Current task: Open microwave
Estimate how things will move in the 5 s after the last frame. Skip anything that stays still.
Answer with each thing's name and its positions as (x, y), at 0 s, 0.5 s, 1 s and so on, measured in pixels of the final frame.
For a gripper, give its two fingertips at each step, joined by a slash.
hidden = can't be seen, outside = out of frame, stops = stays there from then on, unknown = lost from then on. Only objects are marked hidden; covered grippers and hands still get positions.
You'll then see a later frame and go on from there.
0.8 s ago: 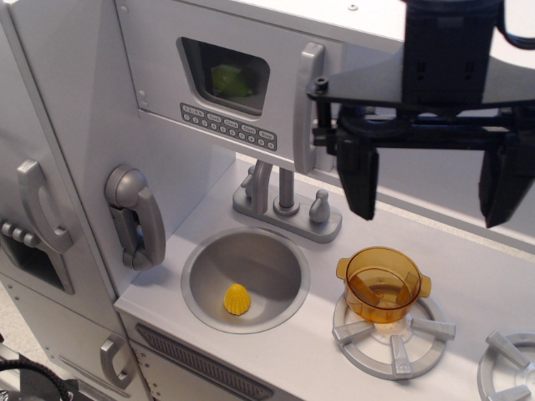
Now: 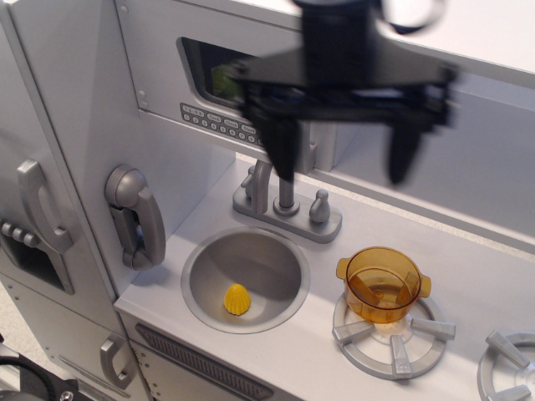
white microwave door: (227, 85) (227, 85) (227, 85) (227, 85) (222, 94) (217, 103) (217, 104) (217, 104) (217, 104) (215, 105) (205, 110)
black robot gripper: (288, 181)/(395, 184) (261, 136)/(348, 140) (252, 99)/(325, 105) (270, 82)/(335, 88) (262, 102)/(305, 108) (234, 129)/(270, 138) (223, 170)/(296, 186) (310, 177)/(399, 193) (351, 112)/(433, 129) (326, 82)/(394, 103) (279, 102)/(336, 128)

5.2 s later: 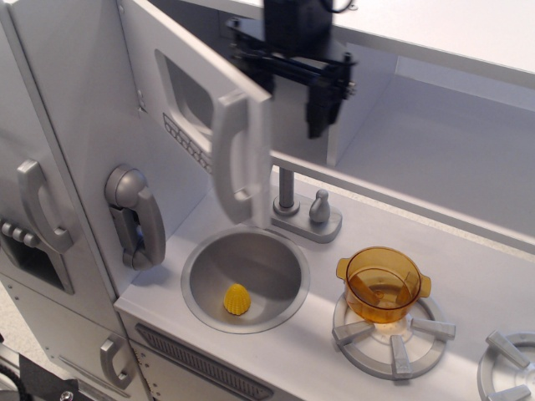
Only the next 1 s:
white microwave door: (201, 113) (131, 143) (86, 160)
black robot gripper: (261, 110)/(313, 138) (165, 137)/(215, 168) (112, 135)/(166, 163)

